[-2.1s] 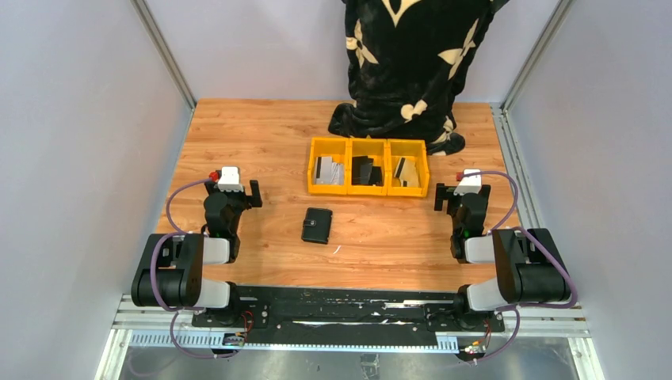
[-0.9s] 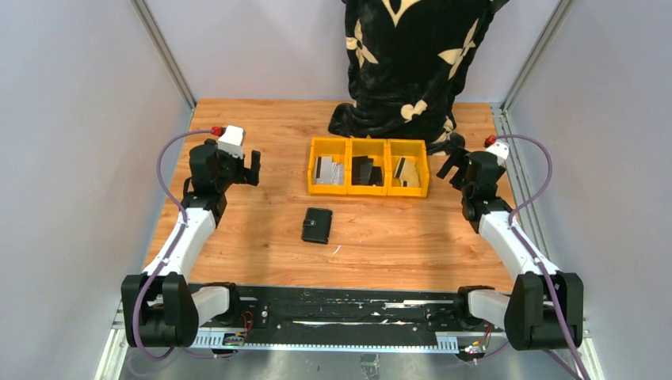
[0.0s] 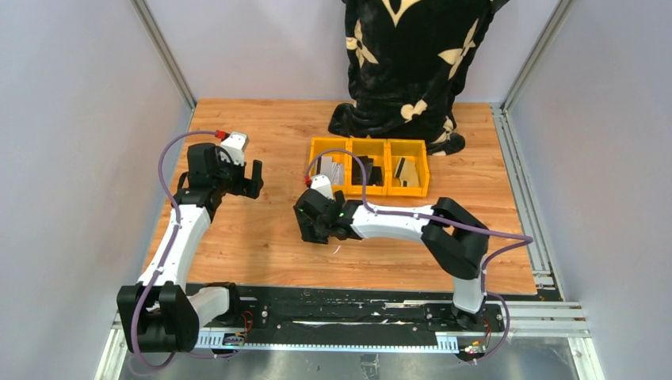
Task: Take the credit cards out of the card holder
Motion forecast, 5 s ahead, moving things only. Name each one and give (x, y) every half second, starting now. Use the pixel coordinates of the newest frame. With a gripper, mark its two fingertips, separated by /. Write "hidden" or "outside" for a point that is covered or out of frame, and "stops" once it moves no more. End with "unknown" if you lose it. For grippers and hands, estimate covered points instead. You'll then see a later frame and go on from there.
black card holder: (317, 226) (317, 226) (318, 227) (315, 226) (296, 210) (287, 199) (286, 191) stops
robot's left gripper: (235, 173)/(263, 181) (236, 169)/(264, 178) (238, 173)/(266, 182) (248, 177)/(274, 185) (268, 179)/(286, 185) (265, 184)/(284, 191) (276, 181)/(284, 182) (278, 176)/(278, 176) (279, 181)/(279, 181) stops
robot's right gripper: (307, 228)/(335, 219) (304, 229)/(331, 220) (314, 234)/(335, 227) (313, 232)/(330, 223) (290, 215)/(306, 203) (286, 203)/(299, 191) (284, 197)/(296, 186) (274, 202)/(294, 185) (298, 197)/(310, 179) (290, 205)/(292, 200) (290, 199)/(290, 198)

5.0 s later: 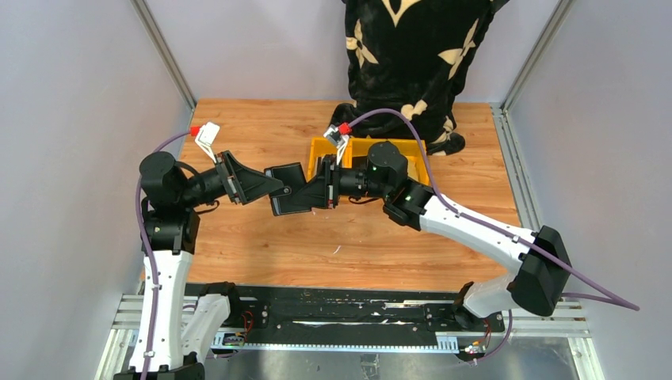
black card holder: (288, 189) (279, 186) (278, 189) (274, 187) (270, 185) stops
robot's left gripper: (277, 179)/(282, 183) (273, 174)/(277, 175) (274, 176)/(275, 176) (259, 169)/(260, 169) stops
robot's right gripper: (290, 199)/(290, 198) (278, 195)/(281, 193) (275, 198)/(284, 193) (289, 179)/(300, 176) (264, 193)/(274, 191) (257, 189)/(264, 189) (253, 184)/(257, 184) (268, 193)/(275, 193) (264, 191)/(268, 191) (267, 188)/(271, 189) (268, 179)/(272, 181)

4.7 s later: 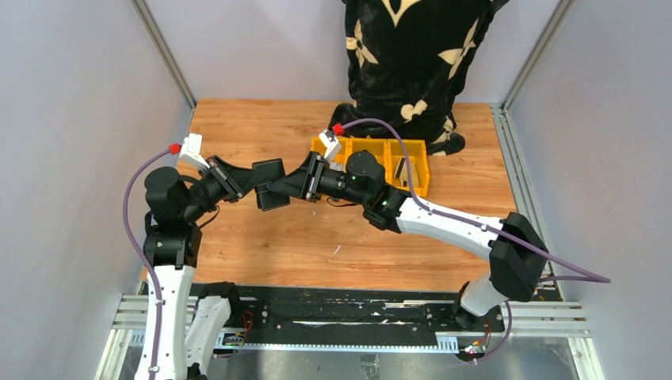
black card holder: (271, 185) (269, 183) (267, 180) (265, 181) (270, 183) (277, 188) (280, 191) (283, 192) (288, 194) (291, 196) (289, 200)
robot's left gripper: (265, 172)/(265, 172) (263, 170)/(263, 170) (261, 166)/(262, 166) (257, 167)/(258, 167) (264, 169)/(264, 169) (272, 173)/(272, 173) (270, 177)/(277, 182) (269, 192)/(273, 195) (269, 197)/(270, 198) (267, 192)/(270, 195) (268, 190)/(268, 190)
robot's right gripper: (271, 185)/(275, 187) (266, 180)/(269, 182) (265, 179)/(265, 179) (249, 187)/(249, 187) (270, 186)/(278, 182) (282, 191)/(292, 184) (281, 191)/(282, 190) (286, 191)/(287, 190) (294, 193)/(295, 192) stops

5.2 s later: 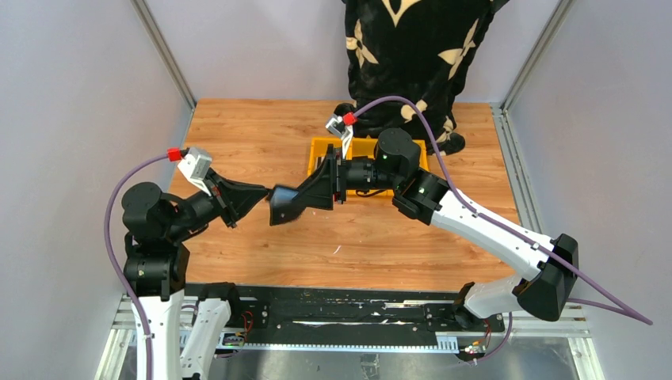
black card holder: (287, 205) (269, 207) (260, 203) (256, 201) (284, 199) (286, 215) (281, 227) (280, 226) (279, 214) (279, 209) (279, 204)
robot's left gripper: (266, 189)/(266, 189) (254, 183)/(254, 183) (246, 181)/(246, 181) (246, 186)/(246, 186) (239, 180)/(267, 207) (266, 196)/(276, 215) (274, 207)/(275, 210) (275, 211)/(275, 211) (272, 191)/(272, 191) (272, 186)/(272, 186) (272, 183)/(272, 183)
robot's right gripper: (292, 200)/(295, 192) (295, 204)/(304, 186) (268, 239)/(280, 206) (254, 209)/(265, 195) (277, 195)/(277, 195) (283, 219)/(283, 219) (275, 228)/(275, 228) (275, 223)/(275, 223) (283, 232)/(282, 220) (300, 240)/(297, 227) (300, 239)/(300, 227)

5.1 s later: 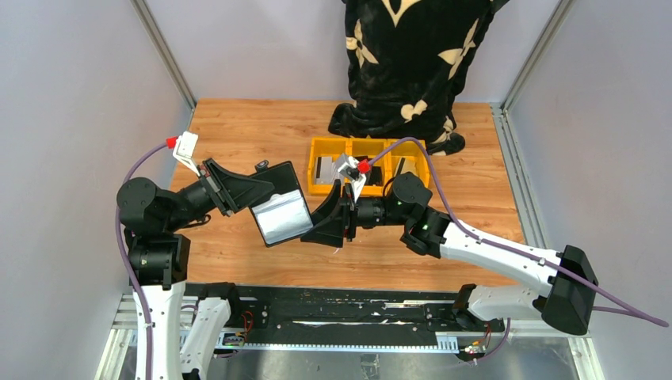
robot's right gripper: (300, 238)/(300, 226) (302, 235)/(302, 221) (300, 235)/(301, 219) (300, 242)/(302, 211) (299, 235)/(299, 210) (297, 222)/(306, 192) (295, 231)/(298, 208) (293, 225)/(296, 204) (292, 222)/(293, 208) (290, 207)/(292, 199) (279, 212)/(283, 192)

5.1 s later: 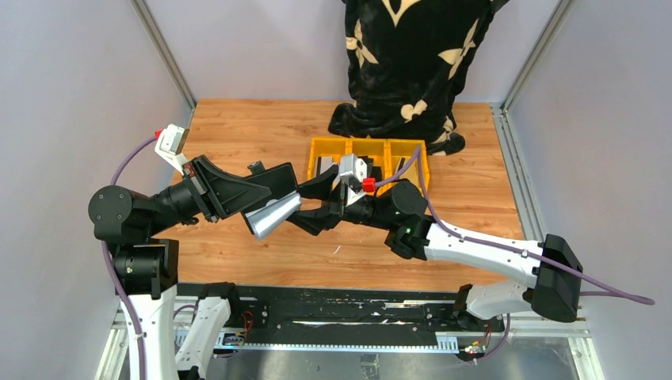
black card holder: (271, 199) (272, 198) (273, 201) (270, 202) (269, 201) (280, 195) (280, 195) (272, 200) (256, 202) (265, 209) (273, 216)
robot's left gripper: (269, 187)/(269, 187) (269, 187)/(269, 187) (259, 180)/(269, 196) (246, 199)/(264, 226) (253, 199)/(255, 202) (270, 196)/(270, 196) (270, 199)/(272, 203) (248, 193)/(266, 211) (249, 198)/(275, 223) (232, 182)/(259, 199) (242, 190)/(268, 211)
robot's right gripper: (278, 212)/(282, 191) (278, 203)/(280, 193) (281, 204)/(281, 204) (277, 197)/(277, 197) (274, 205)/(274, 205) (285, 232)/(285, 222) (296, 219)/(296, 218) (288, 213)/(289, 212) (274, 213)/(275, 211) (296, 221)/(297, 220) (297, 221)/(299, 220)

